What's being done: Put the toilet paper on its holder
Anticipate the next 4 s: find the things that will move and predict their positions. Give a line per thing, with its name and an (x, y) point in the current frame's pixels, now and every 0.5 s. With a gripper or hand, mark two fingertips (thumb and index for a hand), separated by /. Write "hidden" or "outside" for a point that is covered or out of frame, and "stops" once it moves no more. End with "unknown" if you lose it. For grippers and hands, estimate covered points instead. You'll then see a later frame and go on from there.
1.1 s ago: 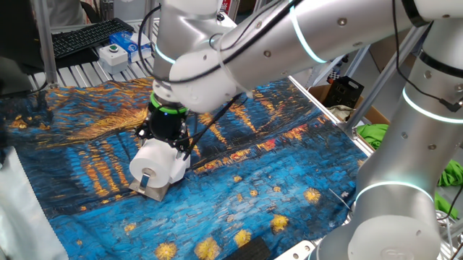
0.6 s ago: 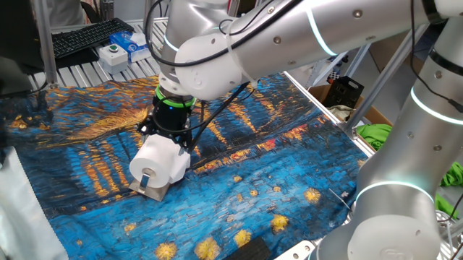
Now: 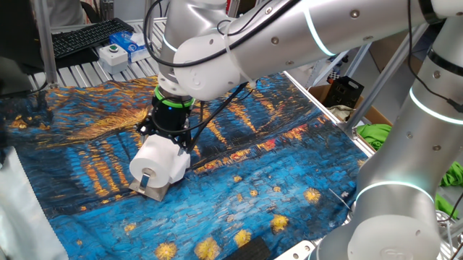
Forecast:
human hand: outside outside outside outside (95, 6)/(106, 10) (99, 12)/(111, 14) (99, 12)/(110, 15) (100, 13)/(112, 16) (101, 14)/(114, 17)
gripper: (144, 143)/(178, 154) (144, 143)/(178, 154) (144, 143)/(178, 154) (151, 130)/(184, 140) (167, 111)/(186, 116) (168, 111)/(187, 116) (168, 110)/(187, 114) (171, 108)/(190, 111) (174, 107)/(193, 109)

